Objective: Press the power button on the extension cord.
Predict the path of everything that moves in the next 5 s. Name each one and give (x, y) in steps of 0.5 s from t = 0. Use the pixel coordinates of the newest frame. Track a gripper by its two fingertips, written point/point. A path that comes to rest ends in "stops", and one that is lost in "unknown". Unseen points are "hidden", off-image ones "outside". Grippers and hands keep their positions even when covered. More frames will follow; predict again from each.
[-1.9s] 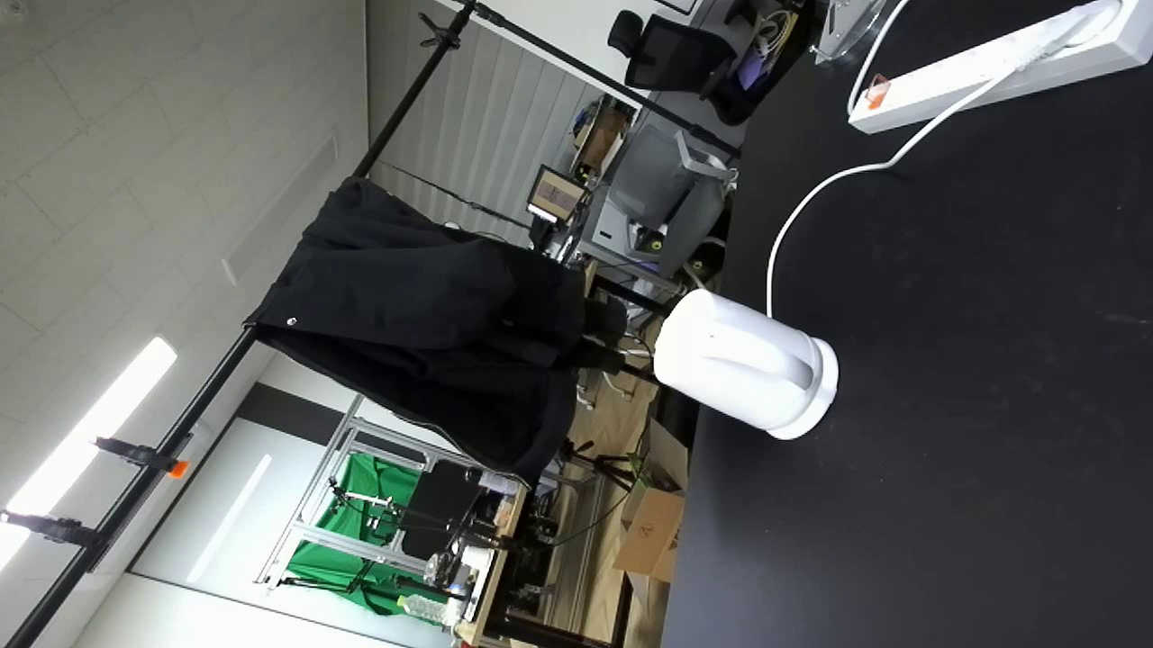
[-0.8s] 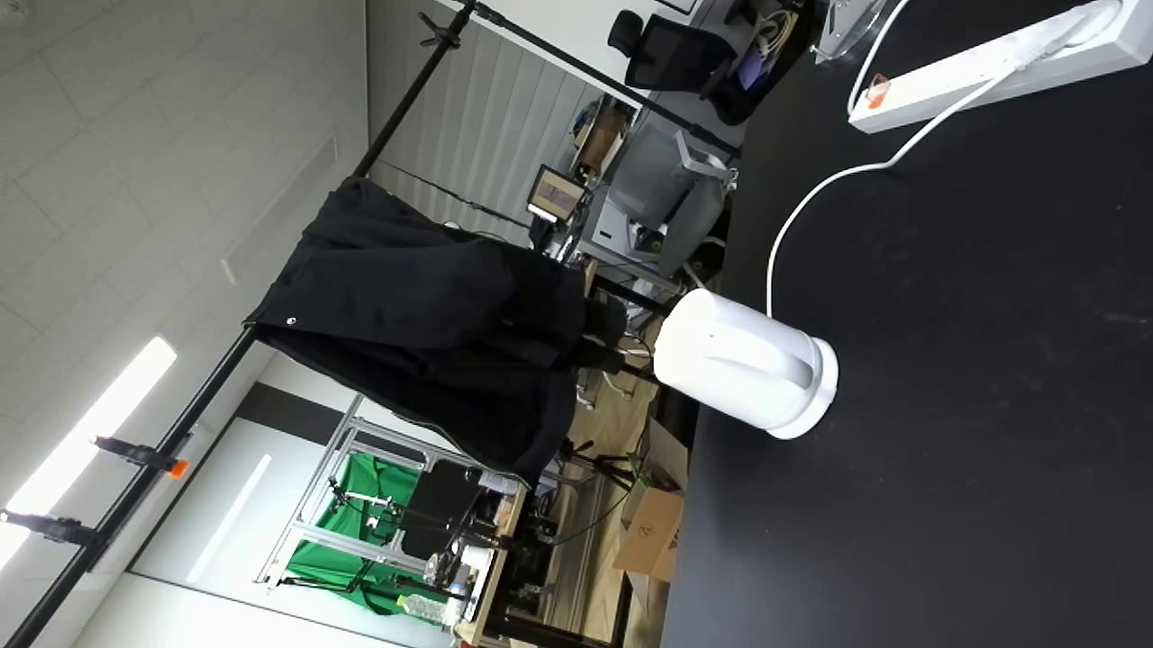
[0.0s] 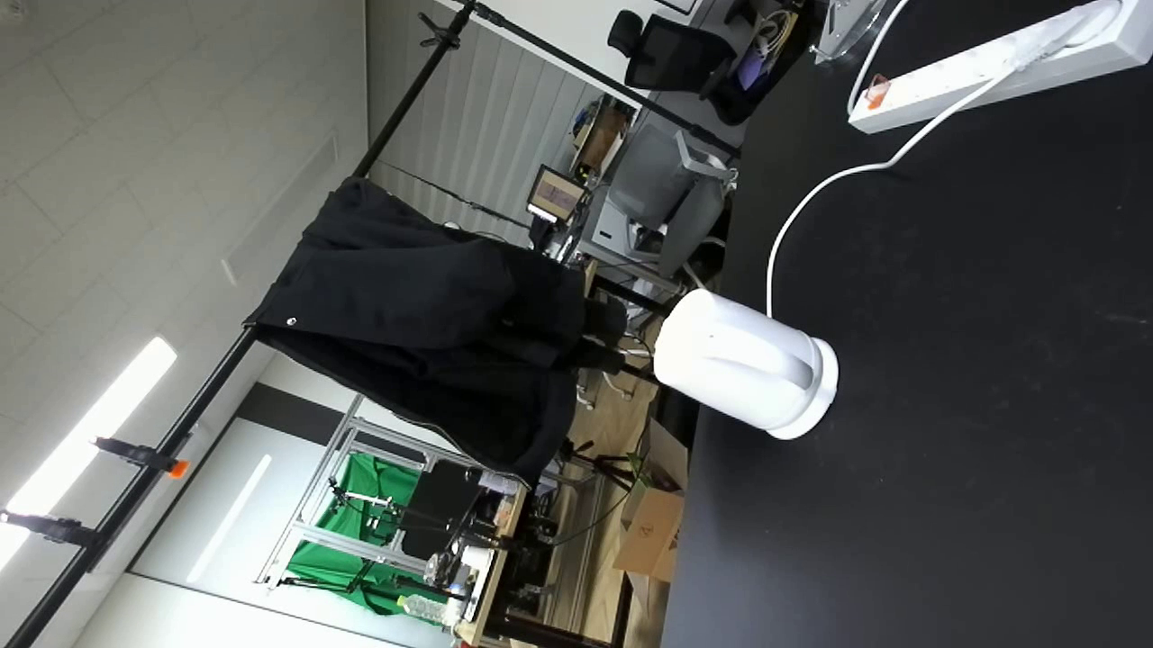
black robot gripper: outside outside (830, 25)/(836, 20) (828, 37)/(834, 32) (826, 49)/(832, 44) (827, 66)/(832, 60) (835, 84)/(841, 79) (851, 97)/(857, 91) (862, 102)/(867, 97) (868, 101)/(874, 96) (871, 103)/(877, 98)

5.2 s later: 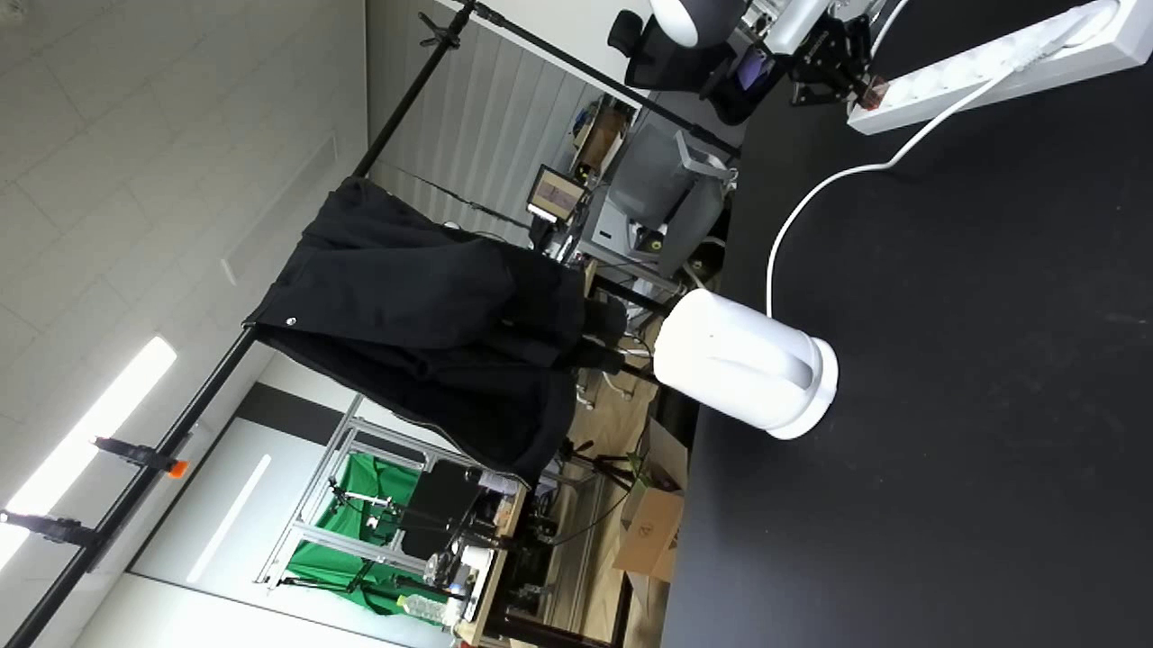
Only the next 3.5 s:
black robot gripper: (872, 104)/(877, 99) (872, 104)/(877, 99) (869, 106)/(874, 101) (868, 102)/(874, 96) (868, 99)/(874, 94) (867, 99)/(872, 94) (864, 104)/(869, 99) (825, 68)/(831, 62)

